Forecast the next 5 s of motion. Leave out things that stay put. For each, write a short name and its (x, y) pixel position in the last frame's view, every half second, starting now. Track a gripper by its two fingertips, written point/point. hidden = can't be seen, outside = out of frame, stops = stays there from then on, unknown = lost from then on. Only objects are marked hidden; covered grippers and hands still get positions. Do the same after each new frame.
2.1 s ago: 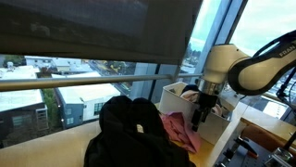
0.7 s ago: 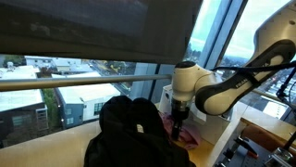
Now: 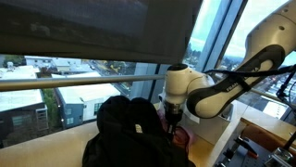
pink garment: (176, 131) (176, 122) (187, 95) (196, 77) (202, 81) (205, 92) (204, 96) (202, 97) (202, 98) stops
gripper: (172, 132)/(171, 140) (173, 120)/(173, 123) (186, 89)/(185, 91) (197, 64)/(196, 66) (203, 74)/(202, 75) (209, 89)/(207, 93) (210, 93)/(206, 101) (212, 93)/(209, 102) (210, 90)/(210, 99) (208, 85)/(210, 93) (204, 101)/(211, 113)

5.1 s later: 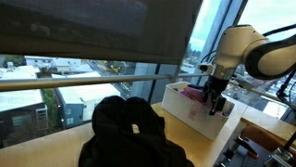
gripper: (204, 102)/(211, 114) (203, 106)/(214, 118) (206, 104)/(219, 115) (202, 104)/(216, 114) (197, 102)/(210, 111) (195, 105)/(207, 113) (196, 105)/(208, 113) (207, 84)/(221, 91) (213, 74)/(228, 81) (209, 91)/(217, 95) (209, 103)/(209, 103)

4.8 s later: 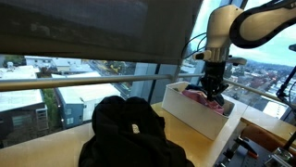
gripper: (209, 99)/(211, 101) (208, 104)/(208, 104) (208, 101)/(208, 101) (209, 105)/(209, 105) (208, 110)/(208, 110) (206, 123)/(206, 123) (206, 98)/(208, 100) (187, 74)/(194, 82) (150, 99)/(157, 114) (128, 137)/(132, 157) (126, 160)/outside

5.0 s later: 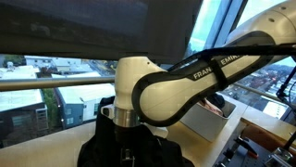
black jacket: (131, 143) (134, 140) (141, 132) (150, 108) (168, 82) (197, 62) (226, 42) (250, 35) (240, 35) (230, 39) (222, 45)
gripper: (126, 160)/outside (128, 149)/(127, 157) (141, 116)/(140, 118) (158, 69)/(157, 70) (180, 20)/(180, 20) outside outside outside outside outside outside

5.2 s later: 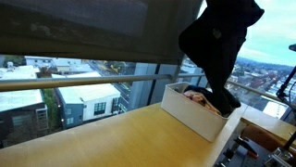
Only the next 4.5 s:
black jacket: (218, 47) (208, 59) (204, 71) (205, 80) (207, 88) (208, 93) (206, 93) stops
gripper: outside (224, 14)/(223, 14) (218, 33)/(217, 33) (224, 52)/(223, 52) (225, 78)/(224, 78) (222, 92)/(221, 92) (215, 103)/(214, 103) (205, 111)/(204, 111) (206, 106)/(202, 107) (223, 73)/(214, 77)

